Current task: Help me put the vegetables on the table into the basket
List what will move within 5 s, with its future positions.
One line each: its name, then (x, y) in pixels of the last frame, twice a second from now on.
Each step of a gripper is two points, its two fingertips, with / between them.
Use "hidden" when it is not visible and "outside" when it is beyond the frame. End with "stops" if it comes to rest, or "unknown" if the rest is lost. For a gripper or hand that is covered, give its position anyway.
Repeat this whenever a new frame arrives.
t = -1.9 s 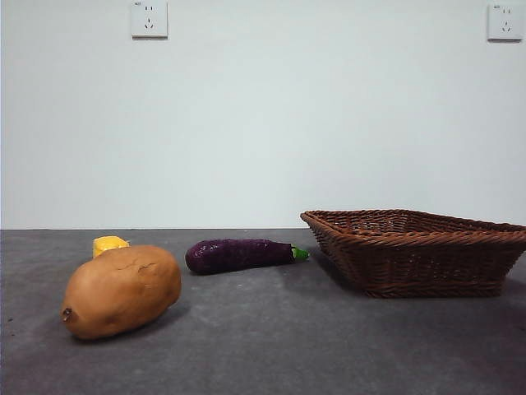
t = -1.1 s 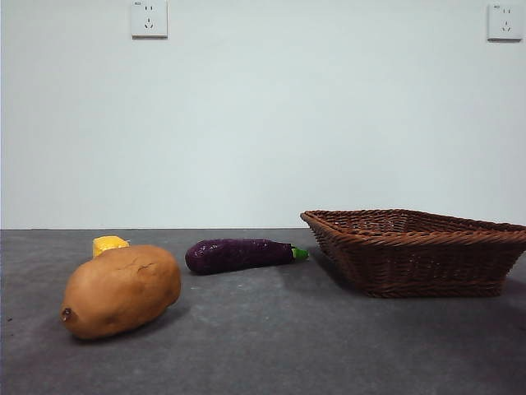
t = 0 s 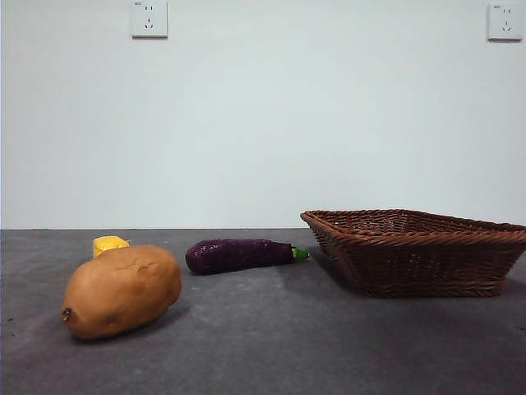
brown wicker basket: (417, 252) (417, 252) (417, 252) (417, 252) (417, 252) (416, 251) (434, 210) (440, 66) hidden hidden (427, 2)
yellow corn cob: (111, 251) (111, 251) (111, 251) (111, 251) (111, 251) (111, 251) (111, 251) (111, 251) (111, 251) (103, 253) (123, 158)
left gripper: outside outside (0, 121)/(46, 101) (0, 109)/(56, 87) (0, 127)/(54, 107) (0, 148)/(50, 130) (3, 155)/(40, 137) (41, 204)/(106, 190) (71, 248)/(141, 235) (83, 250)/(129, 246) (106, 153)/(148, 156)
right gripper: outside outside (492, 97)/(524, 112) (450, 114)/(522, 129) (432, 196)/(497, 215) (443, 228)/(470, 235) (467, 195)/(476, 196) outside outside outside outside

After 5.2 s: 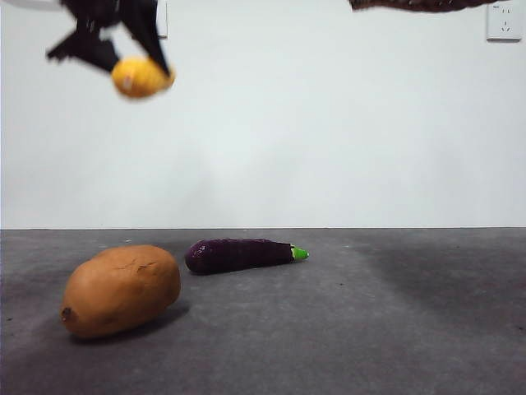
brown wicker basket: (427, 2) (419, 136) (366, 174) (373, 178) (425, 206) (430, 211) (429, 211) (429, 211) (426, 211) (411, 210) (393, 208)
yellow corn cob: (142, 77) (209, 29) (243, 110) (286, 177) (331, 207) (334, 211) (334, 211) (334, 211) (331, 211) (321, 211) hidden
brown potato: (121, 291) (121, 291) (121, 291) (121, 291) (121, 291) (121, 291) (121, 291) (126, 274) (179, 213) (320, 106) (336, 165)
left gripper: (120, 72)/(169, 76) (174, 26)/(240, 23) (213, 102)/(274, 99) (226, 140)/(286, 117) (173, 121)/(233, 83) (109, 204)/(169, 202) (94, 259)/(165, 271) (101, 259)/(171, 277) (151, 207)/(226, 210) (270, 124)/(378, 80) (286, 159)/(409, 116)
right gripper: outside (476, 107)/(486, 109) (420, 143)/(430, 145) (427, 145)/(437, 146) (477, 165)/(487, 166) (479, 171)/(489, 171) (478, 171)/(488, 171) (478, 171)/(488, 171) (475, 171)/(485, 171) (457, 166)/(467, 166) (436, 161)/(446, 161)

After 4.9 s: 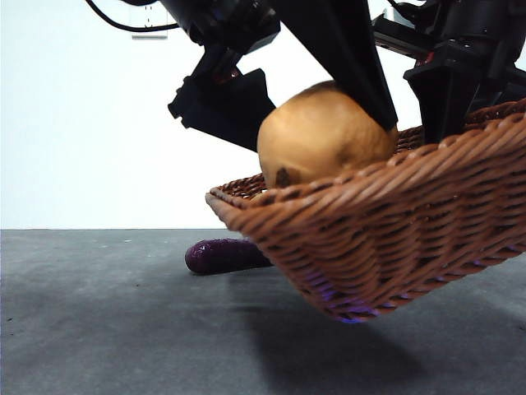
brown wicker basket: (393, 207) (406, 210) (453, 208) (449, 169) (446, 161) (445, 158) (445, 163) (442, 169) (432, 172) (437, 189) (441, 226)
yellow corn cob: hidden (303, 207) (367, 211) hidden hidden hidden hidden hidden hidden (360, 182) (363, 214)
brown potato: (327, 148) (365, 197) (423, 195) hidden hidden hidden hidden (431, 149) (423, 149) (425, 165) (418, 207)
purple eggplant: (245, 256) (245, 256) (245, 256) (245, 256) (245, 256) (244, 253) (224, 186) (296, 86) hidden hidden hidden
left gripper: (270, 153)/(392, 128) (292, 168)/(405, 102) (187, 176)/(249, 151) (200, 223)/(242, 227) (197, 246)/(233, 254) (199, 254)/(222, 260) (186, 185)/(210, 193) (237, 90)/(282, 83) (324, 110)/(368, 88) (303, 70)/(350, 39) outside
right gripper: (436, 160)/(445, 160) (451, 164)/(461, 164) (511, 168)/(520, 168) (518, 155)/(524, 155) (519, 151)/(524, 151) (520, 148)/(524, 148) (519, 151)/(524, 151) (514, 151)/(522, 151) (500, 152)/(509, 152) (496, 161)/(505, 161) (487, 201)/(496, 202)

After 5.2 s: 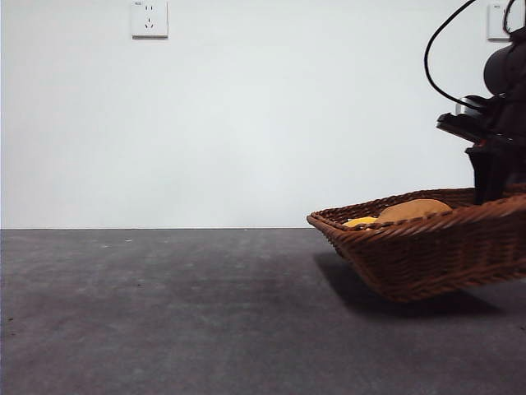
yellow corn cob: (365, 231) (366, 234) (376, 233) stops
brown potato: (413, 226) (415, 234) (427, 238) stops
right gripper: (482, 221)/(491, 221) (464, 233)/(473, 234) (449, 215)/(510, 224) (496, 58)/(510, 61) outside outside outside outside outside outside outside

